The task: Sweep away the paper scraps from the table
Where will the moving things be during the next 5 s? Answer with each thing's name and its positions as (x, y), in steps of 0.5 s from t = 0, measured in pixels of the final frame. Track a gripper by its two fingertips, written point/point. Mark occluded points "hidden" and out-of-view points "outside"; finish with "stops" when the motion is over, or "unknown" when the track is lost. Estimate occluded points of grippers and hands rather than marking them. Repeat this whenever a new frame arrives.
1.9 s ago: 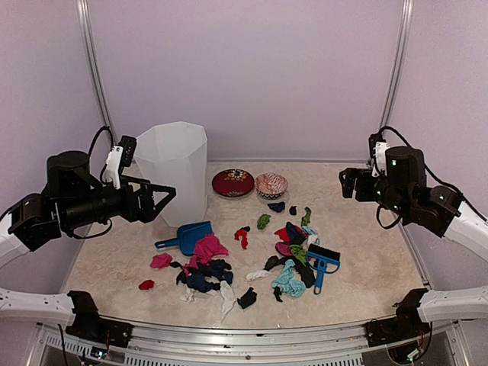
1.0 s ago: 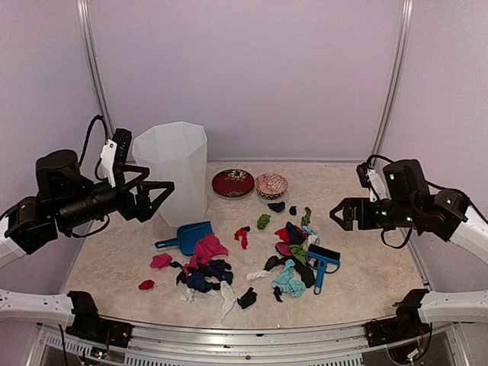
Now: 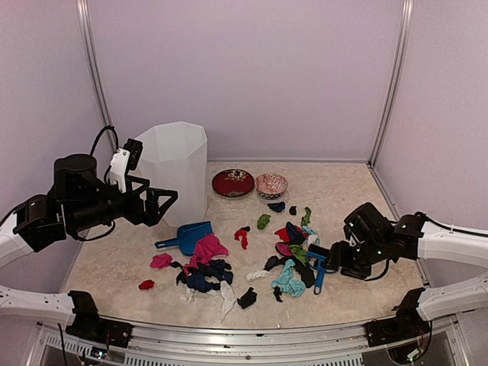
blue hand brush: (323, 263) (323, 263) (323, 263) (323, 263) (322, 262) (330, 248) (333, 232) (298, 213) (259, 241) (240, 242) (228, 227)
robot's left gripper: (149, 183)/(176, 195) (147, 197)/(175, 210) (147, 198)/(175, 210) (147, 198)/(176, 210) (148, 198)/(176, 211) (148, 198)/(176, 211) (149, 200)/(177, 212) (152, 190)/(180, 197) (167, 192)/(192, 198) (192, 219)/(211, 224) (207, 225)/(222, 225)
robot's right gripper: (323, 265)/(340, 272) (313, 276)/(329, 281) (313, 273)/(326, 278) (314, 273)/(325, 277) (316, 273)/(321, 275) (324, 266)/(329, 268) (331, 247)/(336, 249) (306, 231)/(310, 229) (272, 253)/(273, 247) (257, 247)/(257, 240) (244, 235)/(244, 229)

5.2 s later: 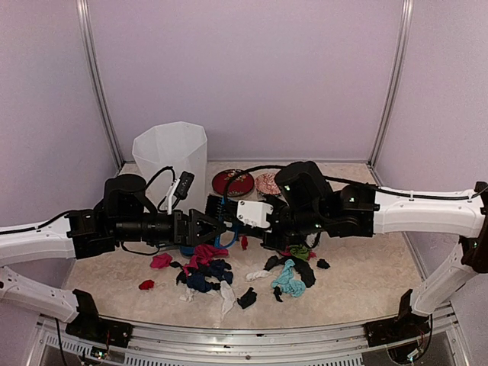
blue hand brush: (223, 222) (221, 229) (221, 232) (219, 232) (217, 232) (213, 232) (209, 228) (204, 224) (202, 217) (201, 211) (200, 211)
robot's left gripper: (210, 228)/(225, 228) (214, 229)/(224, 228) (218, 234)/(227, 234) (219, 234)/(225, 234) (222, 235)/(224, 235) (216, 234)/(217, 234) (209, 231)/(210, 231) (207, 228)/(207, 229) (205, 216)/(205, 217) (204, 213)/(205, 213) (204, 212)/(204, 213)
robot's right gripper: (239, 233)/(240, 226) (239, 240)/(239, 233) (239, 241)/(239, 235) (239, 241)/(239, 235) (239, 241)/(239, 235) (253, 249)/(258, 220) (271, 232)/(284, 212) (277, 228)/(284, 217) (260, 213)/(257, 209) (244, 209)/(239, 205) (240, 208)/(237, 206)

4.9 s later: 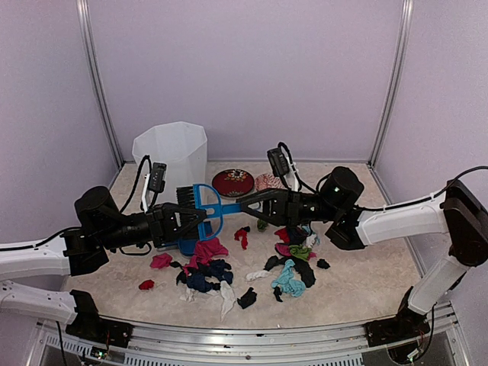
blue hand brush: (201, 211) (197, 210) (198, 210) (198, 210) (199, 212) (203, 212) (236, 196) (257, 196) (256, 202) (256, 208) (257, 210)
robot's left gripper: (204, 212)/(204, 213) (202, 210)/(202, 211) (203, 211)/(203, 212) (203, 212)/(203, 212) (203, 212)/(203, 212) (203, 210)/(209, 217) (196, 220)/(210, 223) (168, 234)/(189, 227) (153, 248)/(177, 241) (158, 237)/(181, 236) (167, 235)/(171, 235)
robot's right gripper: (240, 208)/(237, 206) (238, 211)/(235, 210) (238, 210)/(235, 209) (238, 210)/(235, 209) (237, 209)/(236, 208) (239, 213)/(239, 212) (272, 193)/(273, 192) (285, 196)/(286, 195) (281, 205)/(281, 204) (281, 208)/(281, 207) (285, 211)/(285, 210)

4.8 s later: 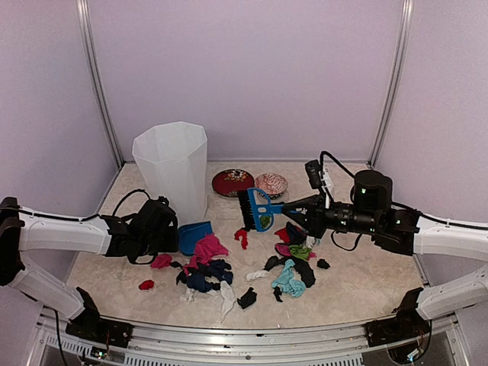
blue hand brush: (257, 210) (258, 210) (259, 213) (259, 213) (259, 213) (260, 213) (261, 212) (263, 213) (264, 214) (265, 213) (272, 206)
blue dustpan: (191, 239) (191, 239) (191, 239) (191, 237) (196, 243) (197, 244) (197, 245) (197, 244) (196, 243) (199, 233) (206, 206)
large pink scrap: (209, 248) (209, 248) (209, 248) (215, 240) (222, 239) (223, 239) (223, 239) (223, 239) (221, 235) (221, 225) (228, 203)
robot's left gripper: (166, 236)/(177, 236) (162, 235)/(163, 235) (164, 236)/(164, 236) (169, 243)/(169, 243) (185, 254)/(185, 254) (178, 251)/(190, 252) (179, 252)/(195, 254) (181, 255)/(193, 257) (190, 256)/(191, 256) (194, 251)/(194, 251) (200, 228)/(200, 228)

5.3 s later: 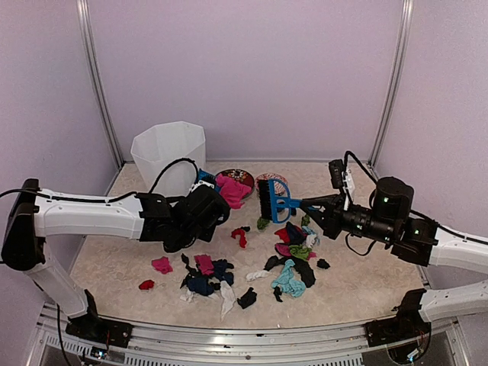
blue hand brush: (277, 201) (295, 197) (308, 195) (310, 195) (310, 195) (308, 198) (307, 200) (307, 202) stops
blue dustpan: (210, 191) (223, 185) (231, 196) (220, 181) (242, 207) (240, 259) (222, 312) (211, 328) (215, 319) (229, 290) (236, 280)
large pink scrap: (233, 191) (243, 188) hidden (245, 238) stops
navy scrap: (222, 271) (222, 271) (222, 271) (222, 271) (222, 271) (222, 271) (222, 271) (222, 271) (223, 266) (224, 254) (223, 249)
long white scrap: (227, 299) (227, 299) (227, 299) (227, 299) (227, 299) (227, 299) (227, 299) (227, 299) (233, 289) (249, 265) (258, 254)
black scrap: (247, 298) (247, 298) (247, 298) (247, 298) (247, 298) (247, 298) (247, 298) (247, 298) (250, 293) (257, 279) (258, 270)
robot's left gripper: (200, 215)/(201, 215) (219, 206)/(219, 206) (214, 212)/(215, 212) (205, 201)/(205, 202) (218, 222)/(219, 222) (217, 269)/(217, 269) (198, 320)/(198, 320) (183, 336)/(183, 336) (189, 329)/(189, 329) (212, 293)/(213, 293) (210, 277)/(220, 285)
robot's right gripper: (301, 205)/(302, 204) (324, 201)/(325, 200) (329, 201)/(330, 201) (330, 201)/(331, 201) (330, 202)/(331, 201) (328, 205)/(329, 204) (327, 206)/(328, 205) (326, 210)/(327, 209) stops

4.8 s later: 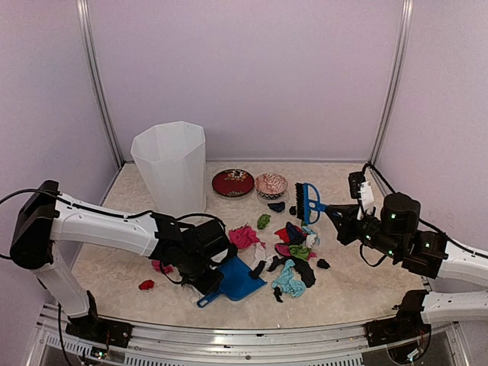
robot's left gripper: (211, 284)/(217, 289) (204, 279)/(220, 294) (200, 294)/(216, 308) (199, 298)/(215, 311) (207, 304)/(222, 318) (213, 298)/(230, 310) (212, 299)/(229, 308) (213, 299)/(225, 306) (213, 301)/(225, 307) stops

